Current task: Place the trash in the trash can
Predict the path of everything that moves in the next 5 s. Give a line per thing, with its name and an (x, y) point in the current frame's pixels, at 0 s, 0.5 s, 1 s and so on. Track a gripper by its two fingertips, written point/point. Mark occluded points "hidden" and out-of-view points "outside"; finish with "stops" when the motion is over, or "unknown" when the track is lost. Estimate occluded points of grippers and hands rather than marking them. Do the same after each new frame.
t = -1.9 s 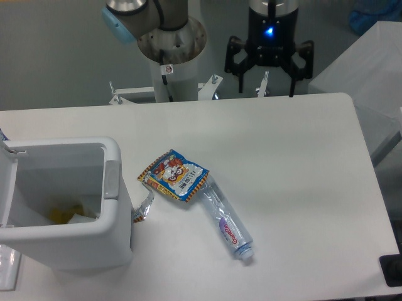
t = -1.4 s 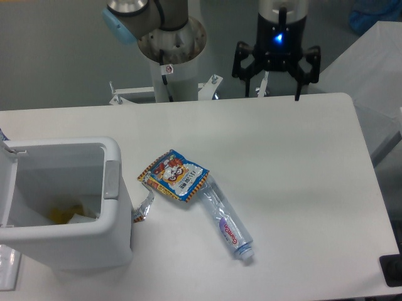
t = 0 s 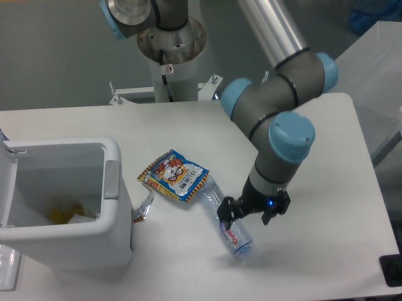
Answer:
clear plastic bottle: (225, 218) (225, 218) (225, 218) (225, 218) (225, 216) (226, 213) (225, 212) (231, 214) (258, 226) (244, 221) (180, 195)
gripper: (264, 222)/(228, 226) (267, 235)/(234, 244) (264, 238)/(233, 249) (260, 240)/(229, 251) (259, 242)/(229, 253) (255, 242)/(232, 250) (254, 242)/(232, 250) (258, 245)/(235, 253) (297, 265)/(267, 274) (310, 261)/(271, 268) (235, 224)/(187, 228)

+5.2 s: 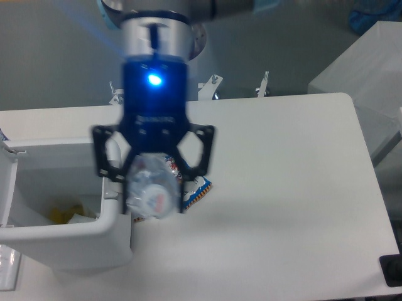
clear plastic bottle: (151, 184) (62, 183) (44, 186) (56, 193) (66, 203) (62, 209) (58, 215) stops
gripper: (178, 205)/(128, 206) (72, 213)/(24, 207) (52, 215)/(6, 208) (61, 217)/(16, 210) (64, 218)/(20, 210) (164, 197)/(112, 199) (224, 175)/(183, 182) (215, 173)/(181, 176) (197, 177)/(165, 186) (192, 185)/(161, 195) (193, 185)/(163, 196)

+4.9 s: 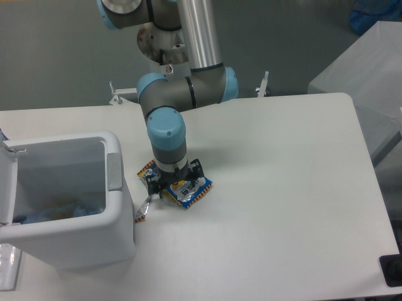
colorful snack wrapper: (174, 181) (175, 182) (174, 184) (176, 183) (179, 184) (194, 183) (223, 180) (228, 175) (148, 163) (70, 176) (60, 182)
gripper: (192, 185)/(162, 195) (193, 187)/(163, 197) (189, 189)/(167, 196) (188, 189)/(170, 196) (179, 192)/(179, 192) (194, 194)/(194, 194) (261, 195)/(261, 195) (261, 177)/(261, 177) (150, 166)/(150, 166) (59, 169)/(59, 169) (38, 191)/(36, 191)

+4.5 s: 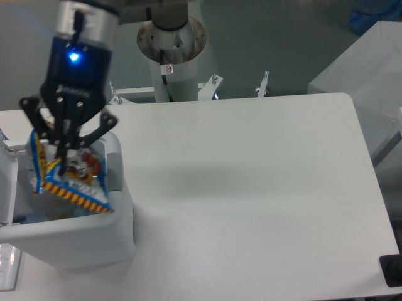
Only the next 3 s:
colorful snack wrapper: (70, 176) (60, 182) (50, 187) (53, 187) (59, 193) (69, 202) (74, 202)
gripper: (59, 169)/(59, 169) (38, 191)/(36, 191) (39, 187)/(36, 186) (45, 189)/(43, 189) (55, 191)/(38, 188) (70, 181)/(15, 168) (161, 170)/(106, 165)

